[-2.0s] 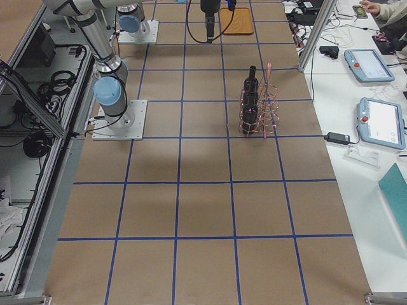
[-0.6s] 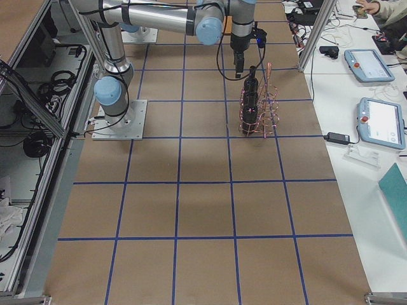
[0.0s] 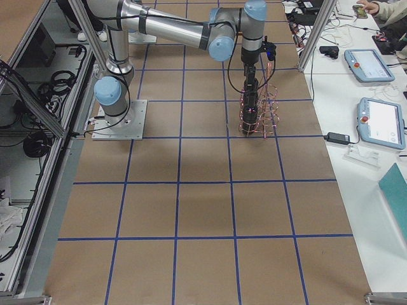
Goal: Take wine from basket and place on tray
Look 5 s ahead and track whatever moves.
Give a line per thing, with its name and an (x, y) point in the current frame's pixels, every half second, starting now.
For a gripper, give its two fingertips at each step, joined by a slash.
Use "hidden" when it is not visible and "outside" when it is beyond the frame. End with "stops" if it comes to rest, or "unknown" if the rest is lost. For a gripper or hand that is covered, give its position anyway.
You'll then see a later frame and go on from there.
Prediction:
dark wine bottle: (251, 104) (251, 104) (251, 104) (251, 104) (251, 104) (251, 99) (252, 94) (242, 74) (230, 51) (222, 47) (215, 42)
robot's right gripper: (246, 76)/(248, 88) (250, 78)/(251, 90) (253, 79)/(255, 92) (253, 81)/(254, 93) (252, 83)/(253, 92) (251, 87)/(252, 92) (252, 81)/(252, 86) (248, 60)/(249, 65) (232, 33)/(232, 37) (216, 17)/(216, 21) (211, 17)/(211, 20)

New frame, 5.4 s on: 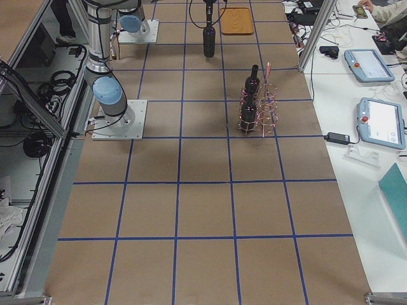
dark wine bottle: (209, 39) (209, 40) (208, 42) (207, 43) (207, 43) (207, 43) (207, 43) (207, 43) (214, 34) (221, 24) (227, 16)
robot's left gripper: outside outside outside outside outside/(218, 7) (205, 17)/(207, 25) (207, 21)/(208, 26) (209, 23)/(209, 28) (212, 19)/(213, 22) outside outside
robot's right gripper: (209, 23)/(209, 26) (208, 26)/(208, 30) (212, 22)/(211, 30) (225, 23)/(227, 34) (233, 38)/(237, 50) (229, 39)/(232, 52) (226, 36)/(229, 49) stops

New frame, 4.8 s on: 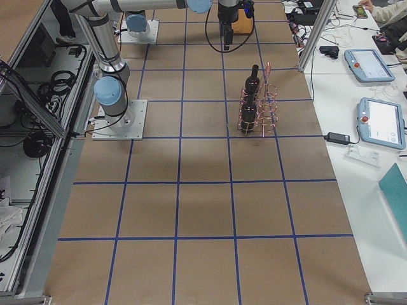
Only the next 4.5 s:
dark wine bottle: (225, 17) (230, 14) (235, 10) stops

